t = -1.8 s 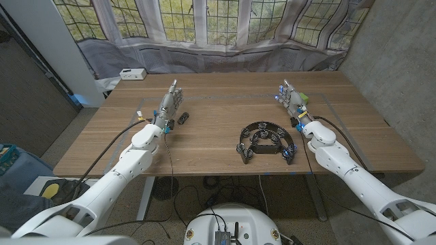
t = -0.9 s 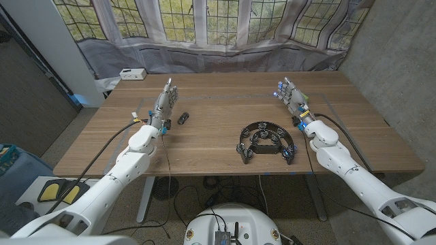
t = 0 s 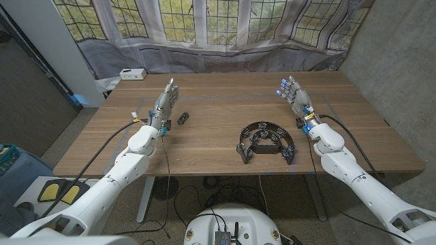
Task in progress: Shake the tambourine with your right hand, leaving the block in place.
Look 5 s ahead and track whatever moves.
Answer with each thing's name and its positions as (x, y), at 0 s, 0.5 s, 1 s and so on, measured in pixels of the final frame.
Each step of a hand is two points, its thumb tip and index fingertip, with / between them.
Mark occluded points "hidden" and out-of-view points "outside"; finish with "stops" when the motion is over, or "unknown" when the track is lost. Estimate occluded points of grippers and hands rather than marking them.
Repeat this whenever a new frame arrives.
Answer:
left robot hand: (172, 79)/(177, 87) (172, 80)/(177, 87) (174, 79)/(179, 87) (176, 78)/(180, 86) (177, 78)/(181, 85) (178, 78)/(182, 85) (179, 78)/(183, 86) (179, 78)/(184, 85) (181, 76)/(185, 83) stops
right robot hand: (291, 77)/(283, 81) (294, 78)/(286, 81) (295, 78)/(288, 81) (296, 79)/(289, 82) (298, 81)/(290, 83) (300, 84)/(291, 85) (300, 87)/(291, 86) (299, 89)/(290, 87) (296, 93)/(287, 89) (291, 96)/(284, 92) (287, 100)/(281, 95)

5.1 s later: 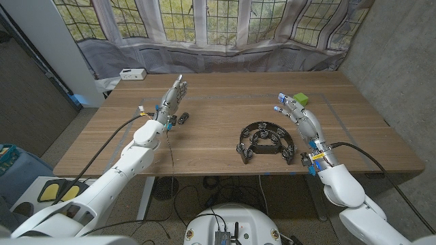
right robot hand: (287, 101)/(281, 95) (283, 107)/(281, 97) (280, 110)/(282, 98) (271, 115)/(276, 102) (266, 120)/(275, 104) (262, 124)/(275, 106) (259, 129)/(273, 108) (256, 132)/(269, 109) (253, 136)/(265, 111) (251, 139)/(262, 113) (253, 141)/(261, 116)

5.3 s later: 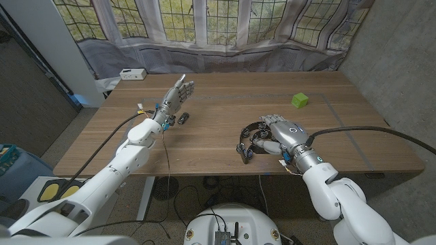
right robot hand: (254, 142)/(260, 118) (258, 145)/(258, 124) (260, 147)/(257, 129) (260, 149)/(256, 132) (260, 149)/(256, 134) (260, 151)/(258, 136) (261, 153)/(259, 139) (263, 155)/(261, 142) stops

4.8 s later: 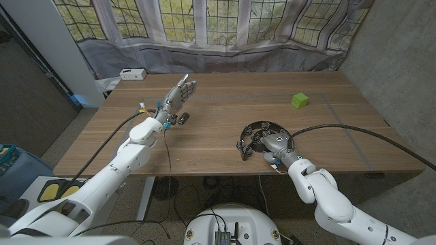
black tambourine: (266, 142) (265, 140) (265, 140) (268, 138) (271, 133) (271, 125) (272, 118) (271, 108) (271, 97) (272, 86) (272, 81)
right robot hand: (264, 154)/(262, 144) (263, 152)/(259, 142) (263, 152)/(259, 142) (265, 150)/(261, 140) (267, 146)/(263, 136) (268, 138)/(264, 128) (268, 132)/(265, 123) (265, 123)/(264, 113) (265, 111)/(264, 101) (264, 99)/(264, 88) (265, 95)/(265, 84)

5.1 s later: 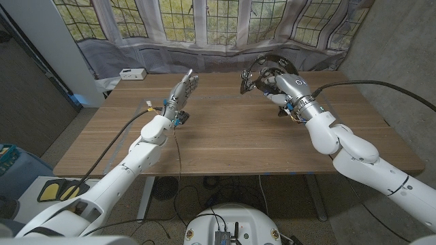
black tambourine: (272, 80) (281, 74) (303, 64) (322, 67) (327, 78) (334, 75) (309, 70) (277, 65) (264, 80) (256, 90) (268, 75)
left robot hand: (191, 69)/(198, 76) (195, 72)/(200, 79) (199, 72)/(203, 79) (200, 70)/(205, 77) (201, 70)/(206, 77) (200, 71)/(206, 79) (199, 73)/(205, 80) (198, 74)/(204, 82) stops
right robot hand: (266, 94)/(266, 83) (273, 87)/(275, 75) (293, 73)/(300, 64) (312, 71)/(324, 66) (322, 76)/(330, 78) (331, 71)/(335, 78) (305, 69)/(310, 68) (270, 69)/(279, 56) (259, 88)/(262, 74) (252, 100)/(251, 86) (263, 84)/(268, 71)

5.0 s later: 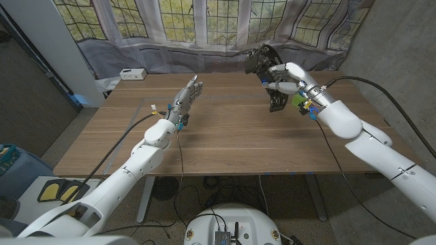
black tambourine: (268, 75) (294, 65) (319, 67) (337, 76) (323, 71) (309, 67) (288, 72) (271, 77) (268, 80) (266, 85) (264, 91)
right robot hand: (263, 84)/(268, 71) (287, 69)/(300, 62) (314, 66)/(322, 71) (337, 70)/(334, 80) (320, 68)/(326, 71) (303, 68)/(314, 65) (284, 77)/(288, 69) (268, 86)/(267, 73) (264, 90)/(264, 76) (261, 94)/(261, 80) (260, 99)/(258, 86)

